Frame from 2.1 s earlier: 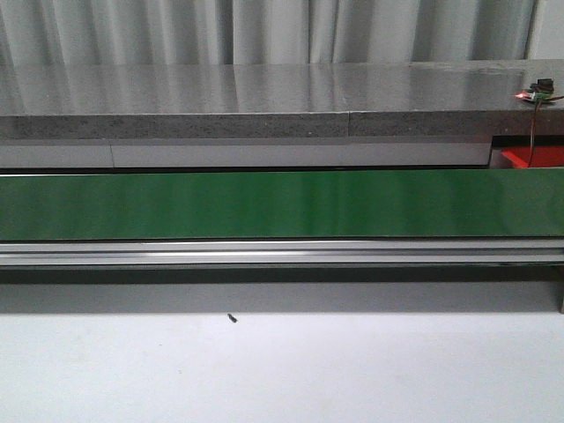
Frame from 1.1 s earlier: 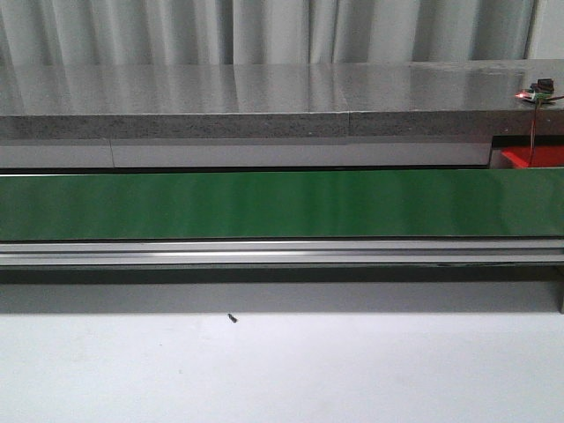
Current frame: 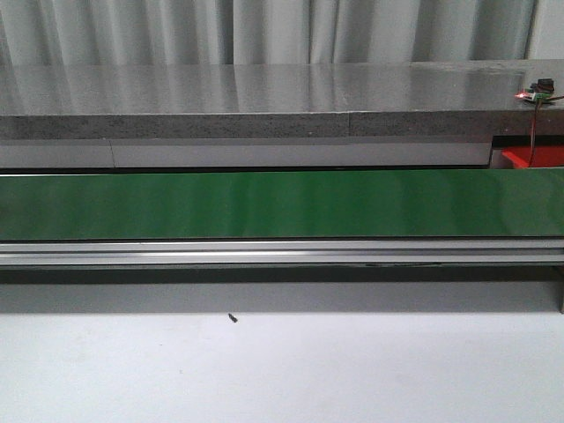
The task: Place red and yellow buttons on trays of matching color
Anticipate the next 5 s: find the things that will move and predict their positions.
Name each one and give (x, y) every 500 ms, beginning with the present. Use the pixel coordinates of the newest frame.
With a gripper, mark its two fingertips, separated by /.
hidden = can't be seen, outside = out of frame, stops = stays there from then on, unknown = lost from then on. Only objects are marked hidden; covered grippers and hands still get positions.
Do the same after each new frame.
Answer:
yellow push button: hidden hidden hidden (2, 194) (11, 178) (30, 173) (54, 172) (80, 172) (111, 172) (139, 172) (169, 171)

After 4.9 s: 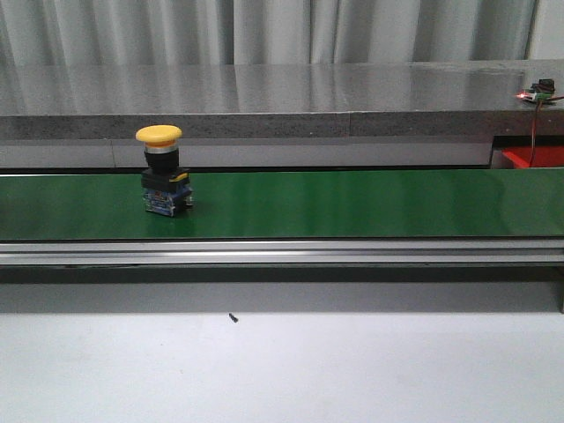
yellow push button: (164, 171) (192, 171) (220, 171) (250, 171) (278, 170) (305, 169) (336, 169) (364, 168) (390, 166) (406, 165) hidden
red push button: hidden hidden hidden (9, 176) (24, 169) (45, 167) (75, 167) (103, 167) (131, 167) (156, 167) (178, 167)
robot's right gripper: outside outside outside outside outside outside (475, 48)/(532, 45) (383, 124)/(431, 116) (360, 166)/(396, 158) (402, 127)/(432, 121) outside

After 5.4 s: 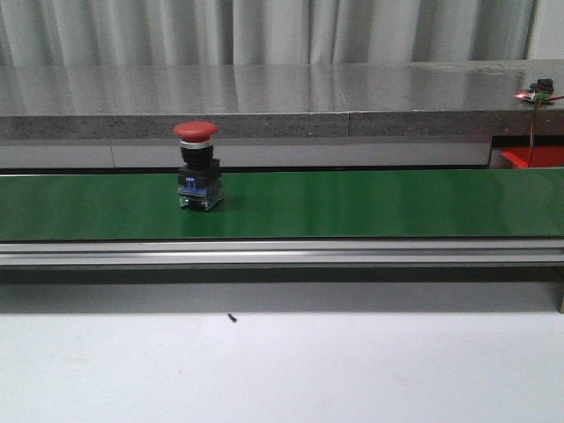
red push button: (198, 166) (227, 166) (251, 166) (282, 165) (310, 165) (341, 164) (369, 164) (384, 164) (471, 123) hidden hidden
robot's right gripper: outside outside outside outside (501, 148)/(552, 153) (423, 126)/(468, 127) (380, 163)/(419, 156) (371, 166)/(399, 160) (460, 125)/(491, 123) outside outside

